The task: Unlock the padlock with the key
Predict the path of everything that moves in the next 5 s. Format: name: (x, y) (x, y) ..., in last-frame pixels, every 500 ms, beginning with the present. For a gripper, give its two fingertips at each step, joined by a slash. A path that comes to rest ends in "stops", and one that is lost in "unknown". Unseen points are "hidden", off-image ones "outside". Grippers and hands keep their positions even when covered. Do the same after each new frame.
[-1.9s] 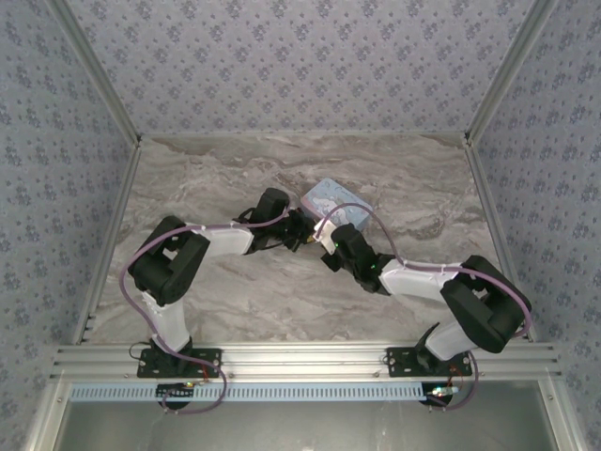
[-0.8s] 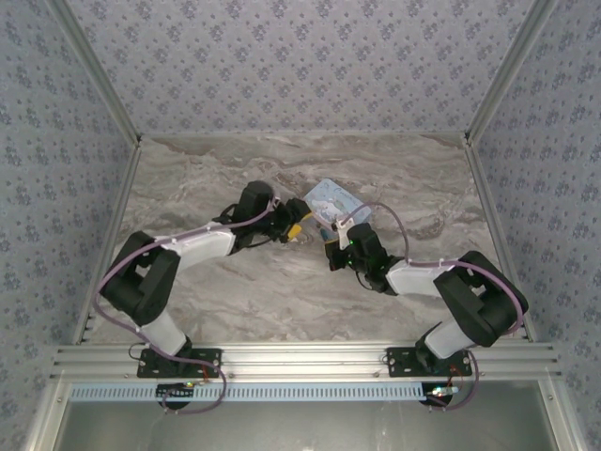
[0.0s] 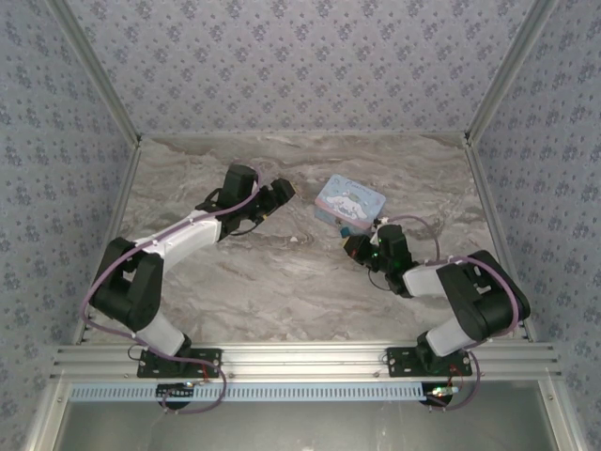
blue cartoon tin box: (349, 204) (353, 204) (355, 204) (353, 204) (349, 205) (342, 207) (336, 209) stops
small blue padlock with key: (344, 230) (344, 233) (343, 236) (342, 234) (340, 234) (337, 236) (333, 238) stops
robot's left gripper: (273, 207)/(291, 192) (273, 209)/(292, 194) (295, 199)/(315, 186) (322, 210)/(340, 201) (312, 217)/(330, 208) (300, 229)/(318, 220) (297, 219)/(315, 208) (299, 223)/(316, 212) stops
robot's right gripper: (345, 243)/(345, 243) (351, 245)/(357, 252) (366, 227)/(384, 242) (368, 212)/(387, 228) (349, 202)/(369, 212) (353, 199)/(374, 209) (345, 228)/(360, 232) (330, 234)/(343, 236) (329, 233)/(339, 233) (331, 233)/(336, 233) (335, 234)/(336, 234)

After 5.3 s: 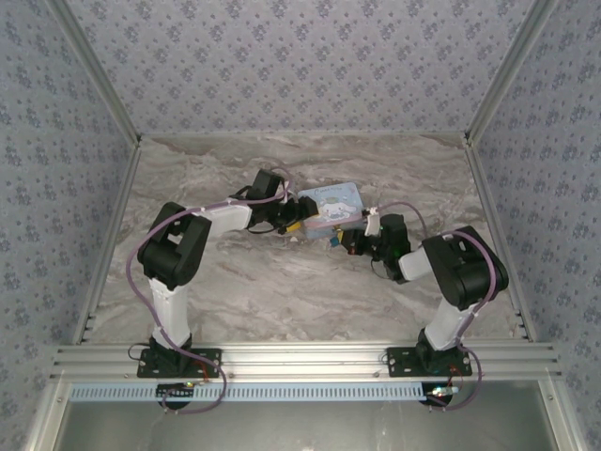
small blue padlock with key: (335, 241) (344, 234) (348, 231) (360, 231) (362, 255) (353, 274) (342, 285) stops
robot's left gripper: (300, 225)/(317, 214) (301, 227)/(318, 216) (297, 228)/(315, 217) (272, 192)/(294, 182) (238, 179)/(265, 175) (224, 174)/(256, 177) (221, 181)/(253, 184) (219, 183)/(252, 185) (206, 182)/(240, 182) (186, 194)/(222, 190) (181, 198)/(218, 196)
robot's right gripper: (340, 234)/(340, 234) (349, 229)/(349, 229) (355, 225)/(355, 225) (365, 226)/(365, 226) (367, 244)/(367, 244) (353, 266)/(354, 266) (341, 279)/(342, 279) (333, 275)/(344, 273) (347, 232)/(373, 228) (387, 216)/(421, 218) (400, 228)/(436, 228)

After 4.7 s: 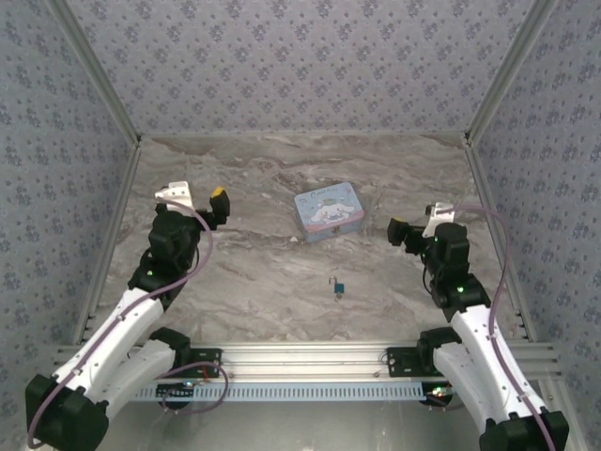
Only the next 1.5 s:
robot's left gripper: (181, 193)/(218, 189) (175, 209)/(211, 206) (170, 213)/(205, 212) (176, 222)/(208, 222)
robot's right gripper: (396, 219)/(431, 222) (406, 231)/(440, 233) (401, 223)/(433, 225) (399, 211)/(430, 212)

